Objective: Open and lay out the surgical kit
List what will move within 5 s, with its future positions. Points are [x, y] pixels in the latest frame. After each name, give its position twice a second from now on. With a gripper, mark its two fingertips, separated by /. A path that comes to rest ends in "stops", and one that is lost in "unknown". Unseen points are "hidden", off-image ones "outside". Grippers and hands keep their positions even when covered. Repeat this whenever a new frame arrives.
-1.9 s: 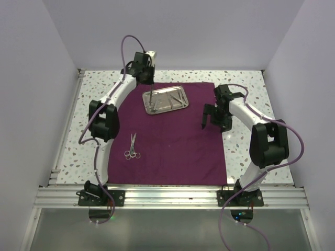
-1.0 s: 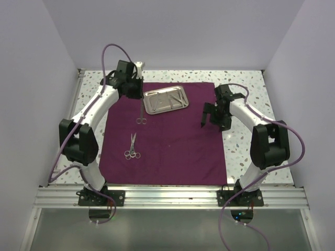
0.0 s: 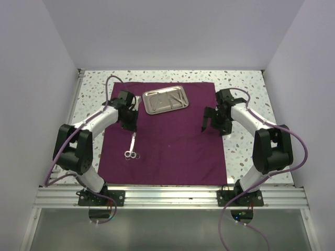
slim steel scalpel handle: [156, 103] [156, 103] [155, 102] [154, 100] [153, 99] [152, 99] stops
robot's left gripper: [136, 130]/[136, 130] [142, 96]/[150, 96] [154, 93]/[161, 93] [157, 92]/[162, 92] [158, 92]/[158, 92] [157, 92]/[159, 92] [146, 81]/[154, 81] [144, 89]/[153, 91] [143, 96]/[152, 98] [145, 94]/[153, 96] [148, 93]/[156, 96]
robot's right gripper: [202, 131]/[219, 135] [199, 113]/[215, 117] [200, 120]/[216, 123] [201, 123]/[218, 126] [201, 124]/[218, 127] [201, 125]/[218, 128] [201, 125]/[217, 128] [200, 127]/[217, 131] stops

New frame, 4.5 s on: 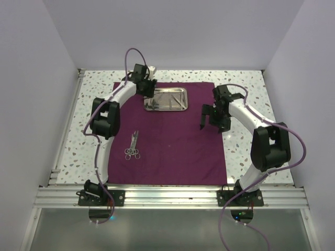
slim steel scalpel handle: [152, 98] [151, 97] [152, 97] [152, 101] [151, 104] [154, 104] stops
robot's left gripper: [145, 94]/[153, 96] [149, 93]/[157, 96] [147, 89]/[155, 92] [146, 91]/[154, 94] [143, 98]/[150, 101] [148, 102]/[151, 104] [149, 102]/[149, 102] [151, 98]/[151, 98] [153, 98]/[156, 99] [155, 101]/[159, 102] [148, 98]/[154, 100]

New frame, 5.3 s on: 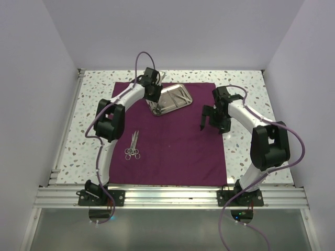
slim steel scalpel handle: [156, 104] [156, 104] [156, 106] [156, 107] [155, 107] [153, 106] hidden hidden [163, 146] stops
robot's left gripper: [151, 99]/[158, 101] [155, 103]/[159, 104] [154, 109]/[158, 110] [156, 110]/[156, 110] [156, 110]/[156, 110] [154, 106]/[154, 106] [155, 123]/[155, 123] [158, 149]/[165, 149] [155, 116]/[168, 115] [164, 98]/[174, 98] [172, 106]/[182, 106]
robot's right gripper: [202, 129]/[218, 133] [202, 130]/[218, 133] [202, 133]/[218, 136] [202, 132]/[219, 136] [202, 133]/[219, 138] [203, 126]/[220, 131] [206, 135]/[223, 140] [209, 144]/[226, 149] [210, 144]/[228, 149] [213, 138]/[232, 143] [216, 140]/[235, 145]

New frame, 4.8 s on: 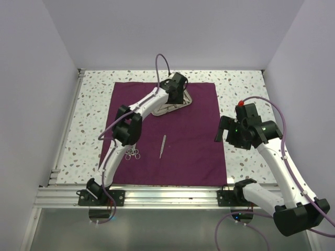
slim steel scalpel handle: [172, 100] hidden hidden hidden [167, 100] hidden hidden [158, 140] stops
robot's left gripper: [169, 103]/[179, 103] [172, 105]/[181, 105] [172, 107]/[174, 106] [173, 106]/[174, 106] [168, 107]/[169, 107] [167, 113]/[168, 113] [155, 145]/[157, 145] [155, 134]/[166, 135] [153, 103]/[162, 105] [155, 105]/[163, 108] [156, 107]/[161, 109]
robot's right gripper: [216, 140]/[234, 145] [217, 142]/[236, 147] [216, 144]/[235, 147] [215, 145]/[234, 146] [214, 145]/[233, 147] [213, 145]/[232, 146] [214, 146]/[233, 148] [214, 147]/[233, 150] [214, 146]/[234, 149] stops

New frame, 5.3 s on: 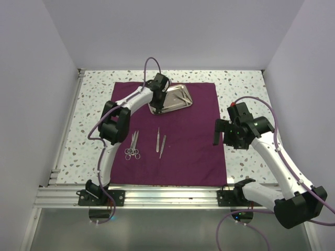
slim steel scalpel handle: [167, 108] [167, 108] [166, 109] [172, 121] [172, 121] [172, 121] [172, 121] [172, 121] [172, 123] [172, 125] [172, 128]
robot's left gripper: [157, 109]/[160, 109] [159, 109]/[159, 109] [157, 109]/[157, 109] [163, 129]/[163, 129] [163, 133]/[167, 134] [170, 124]/[177, 125] [168, 118]/[175, 119] [171, 119]/[177, 120] [172, 120]/[172, 120] [174, 121]/[174, 121] [173, 124]/[173, 124]

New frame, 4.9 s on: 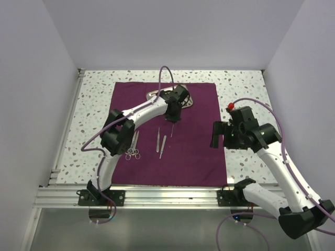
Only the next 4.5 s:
slim steel scalpel handle: [173, 126] [170, 133] [170, 133] [169, 133] [167, 135] [164, 137] [162, 142] [160, 144] stops
robot's left gripper: [174, 122]/[174, 122] [161, 133]/[161, 133] [166, 130]/[173, 131] [169, 132]/[170, 132] [168, 133]/[168, 133] [160, 134]/[160, 134] [156, 140]/[162, 141] [152, 124]/[164, 125] [138, 126]/[149, 127] [138, 129]/[148, 129]
robot's right gripper: [211, 145]/[230, 146] [211, 146]/[229, 146] [210, 146]/[229, 146] [211, 145]/[230, 146] [210, 146]/[229, 147] [209, 146]/[228, 147] [203, 133]/[222, 134] [185, 94]/[203, 95] [178, 100]/[192, 100] [177, 103]/[190, 102]

